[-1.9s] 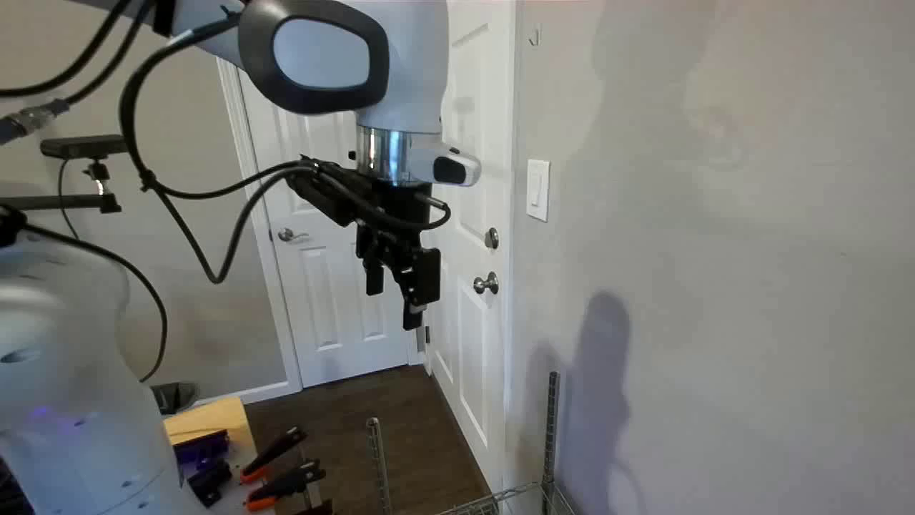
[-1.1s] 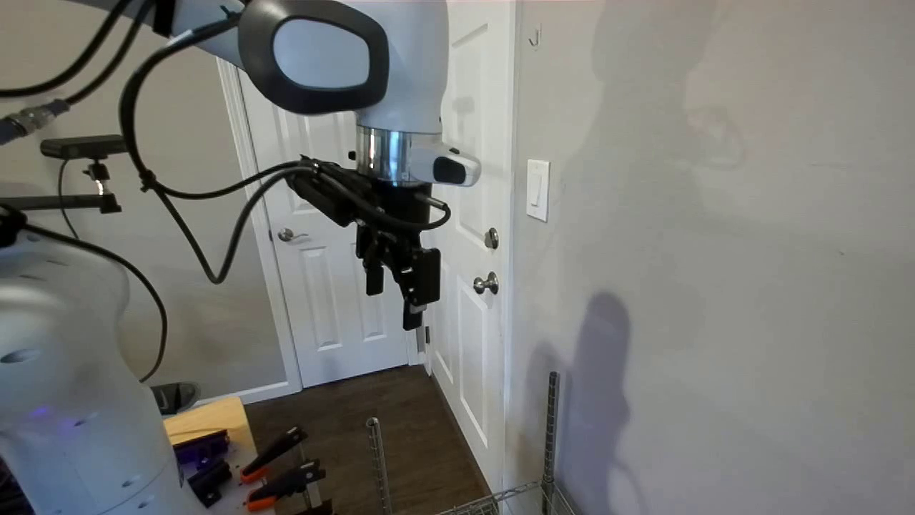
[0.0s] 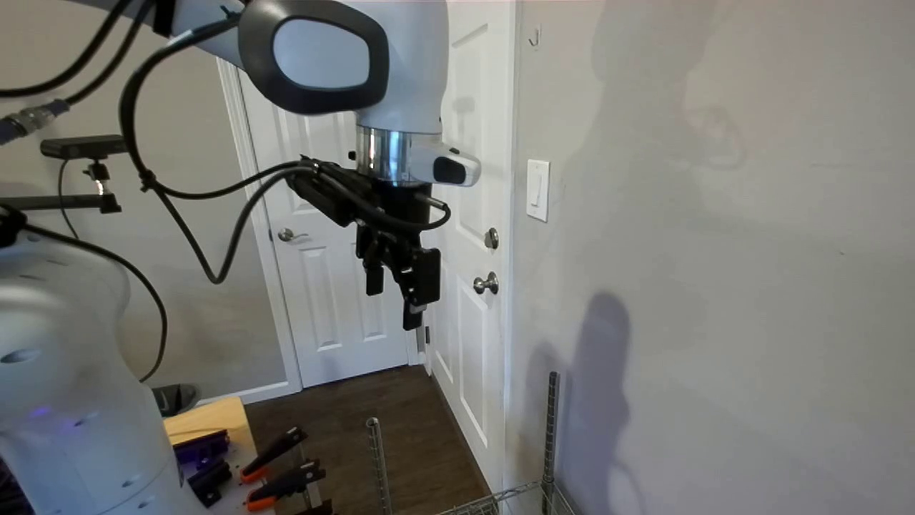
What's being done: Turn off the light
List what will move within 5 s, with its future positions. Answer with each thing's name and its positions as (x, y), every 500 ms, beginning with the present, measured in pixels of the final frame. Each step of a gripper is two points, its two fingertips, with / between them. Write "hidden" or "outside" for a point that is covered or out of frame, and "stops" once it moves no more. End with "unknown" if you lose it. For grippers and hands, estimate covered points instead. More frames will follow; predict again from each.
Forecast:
gripper: (410, 328)/(377, 297) (410, 328)/(377, 297) (399, 332)/(367, 301) (369, 341)/(334, 314) (422, 324)/(384, 311) (455, 296)/(418, 286) (455, 296)/(418, 286) (462, 268)/(427, 263) (466, 224)/(435, 222) (503, 151)/(471, 152) (511, 205)/(482, 200)

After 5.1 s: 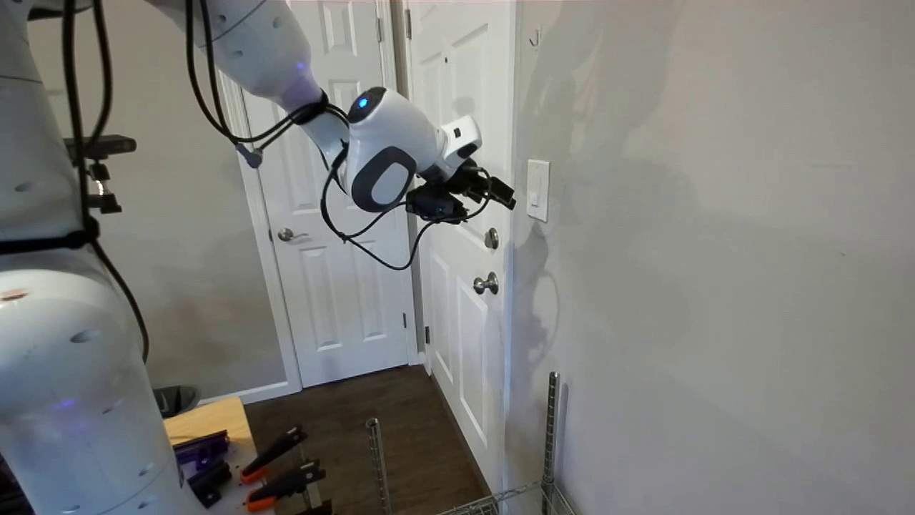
gripper: (511, 205)/(482, 199) (522, 197)/(492, 192) (554, 192)/(521, 189) (538, 218)/(508, 212) (547, 202)/(518, 195) (544, 205)/(519, 197) (528, 209)/(507, 200) (538, 200)/(517, 189) (544, 207)/(525, 195) (545, 213)/(525, 200) (553, 211)/(532, 199)

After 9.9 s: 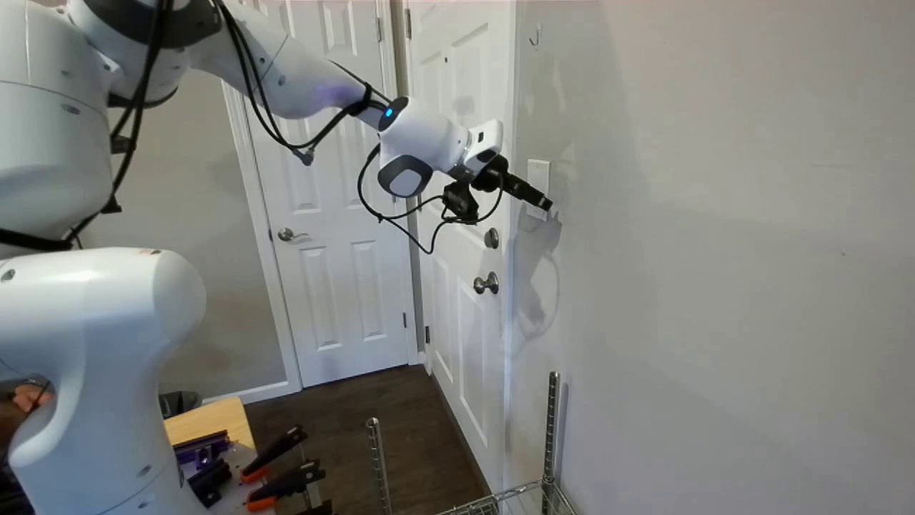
gripper: (549, 206)/(528, 195) (558, 211)/(537, 199) (562, 214)/(540, 203) (551, 220)/(530, 209) (539, 224)/(519, 214) (544, 225)/(523, 217) (540, 220)/(518, 213) (539, 207)/(516, 201) (548, 202)/(525, 198) (561, 209)/(538, 204) (555, 213)/(532, 208)

